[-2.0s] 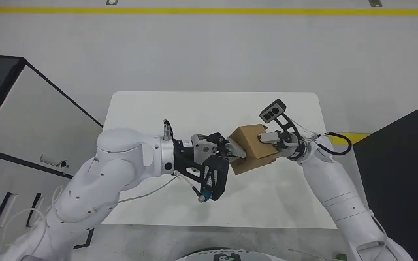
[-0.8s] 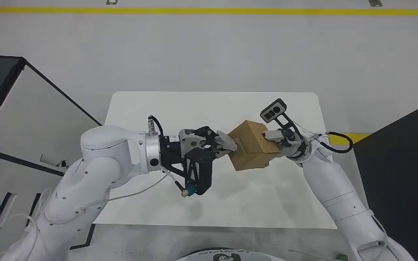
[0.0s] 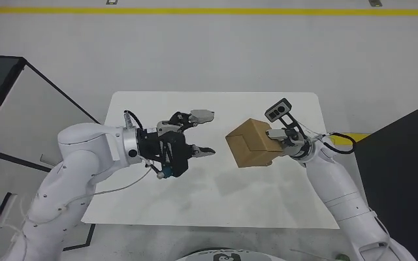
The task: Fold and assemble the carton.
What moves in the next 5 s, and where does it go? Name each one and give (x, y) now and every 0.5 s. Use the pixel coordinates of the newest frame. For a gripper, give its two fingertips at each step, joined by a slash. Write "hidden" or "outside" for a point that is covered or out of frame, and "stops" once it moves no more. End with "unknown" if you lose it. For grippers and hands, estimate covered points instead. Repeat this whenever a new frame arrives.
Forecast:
brown cardboard carton: (254, 143) (254, 143) (252, 137) (253, 131) (260, 122) (265, 116) (254, 124) (248, 129) (234, 133) (228, 137) (225, 141)
robot's left gripper: (211, 108)/(214, 153) (167, 94)/(181, 156) (158, 92)/(174, 155) stops
robot's right gripper: (263, 138)/(263, 138) (263, 138)/(263, 138) (262, 132)/(261, 132) (238, 138)/(238, 138) (245, 130)/(245, 130) (249, 128)/(250, 128) (241, 139)/(241, 138) (240, 142)/(240, 142) (225, 146)/(225, 146) (225, 147)/(225, 147) (221, 149)/(221, 149)

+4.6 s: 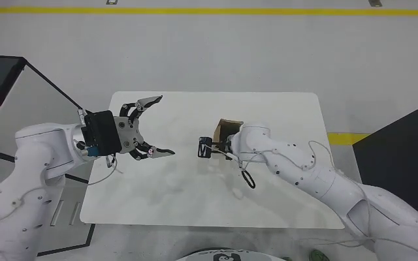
robot's left gripper: (158, 92)/(174, 155) (158, 92)/(174, 155) (158, 92)/(174, 155) (158, 92)/(174, 155) (158, 92)/(174, 155) (158, 92)/(174, 155) (158, 92)/(174, 155) (158, 92)/(174, 155) (158, 92)/(174, 155) (163, 99)/(178, 153) (172, 115)/(178, 133)
robot's right gripper: (224, 148)/(224, 147) (220, 150)/(220, 149) (220, 153)/(220, 152) (222, 153)/(222, 153) (223, 152)/(223, 152) (221, 161)/(223, 138) (218, 162)/(229, 127) (215, 159)/(229, 125) (223, 153)/(231, 129) (234, 137)/(238, 136) (232, 133)/(234, 134)

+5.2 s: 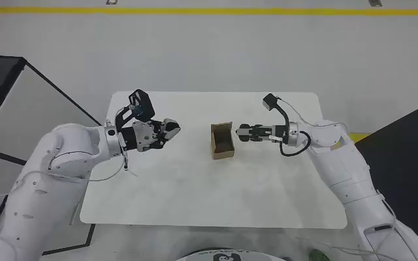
robot's left gripper: (181, 129)/(181, 129) (183, 137)/(183, 137) (187, 140)/(187, 140) (196, 141)/(196, 141) (204, 144)/(204, 144) (211, 142)/(211, 142) (214, 139)/(214, 139) (215, 140)/(215, 140) (220, 143)/(220, 143) stops
robot's right gripper: (236, 133)/(236, 134) (236, 134)/(236, 134) (236, 135)/(236, 135) (235, 134)/(235, 135) (233, 136)/(233, 136) (230, 138)/(230, 139) (226, 143)/(227, 143) (228, 140)/(228, 140) (227, 142)/(227, 142) (225, 140)/(225, 140) (223, 140)/(224, 140)

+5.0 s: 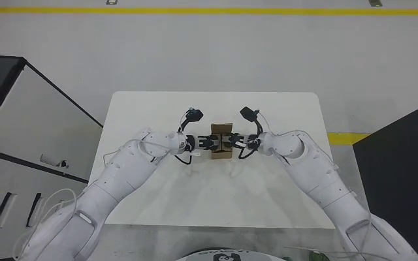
robot's left gripper: (219, 142)/(220, 142) (219, 143)/(220, 143) (220, 143)/(220, 143) (220, 143)/(220, 143) (217, 143)/(217, 143) (214, 150)/(215, 150) (215, 152)/(220, 155) (210, 156)/(226, 162) (213, 158)/(229, 165) (211, 150)/(227, 154) (208, 145)/(224, 148)
robot's right gripper: (223, 140)/(224, 140) (223, 140)/(224, 140) (224, 141)/(224, 141) (224, 141)/(225, 141) (231, 136)/(231, 136) (239, 122)/(239, 122) (243, 104)/(243, 108) (231, 97)/(238, 112) (218, 105)/(226, 120) (221, 109)/(228, 125) (224, 115)/(231, 130)

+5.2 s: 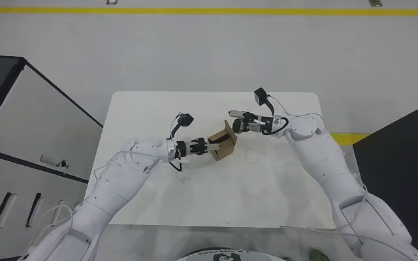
robot's left gripper: (204, 144)/(220, 147) (206, 143)/(210, 142) (208, 143)/(209, 143) (207, 146)/(207, 146) (211, 148)/(212, 148) stops
robot's right gripper: (229, 113)/(234, 128) (233, 113)/(238, 127) (233, 113)/(238, 127) (233, 113)/(238, 127) (233, 113)/(238, 127) (231, 120)/(242, 127) (234, 127)/(251, 129) (237, 127)/(255, 127) (242, 127)/(255, 125) (232, 128)/(240, 126) (229, 130)/(233, 128)

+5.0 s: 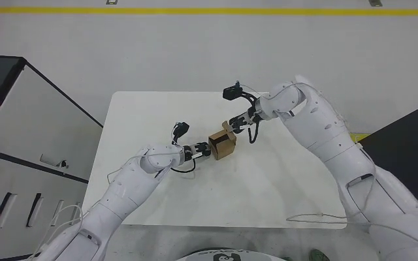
brown cardboard carton: (223, 142) (224, 142) (225, 142) (226, 141) (227, 141) (228, 139) (228, 137) stops
robot's right gripper: (229, 130)/(233, 128) (226, 133)/(228, 132) (224, 135)/(226, 133) (223, 138)/(231, 130) (225, 140)/(230, 135) (228, 138)/(228, 138) (227, 138)/(227, 137) (223, 140)/(233, 129) (228, 134)/(228, 134) (224, 139)/(239, 124) (226, 137)/(236, 127)

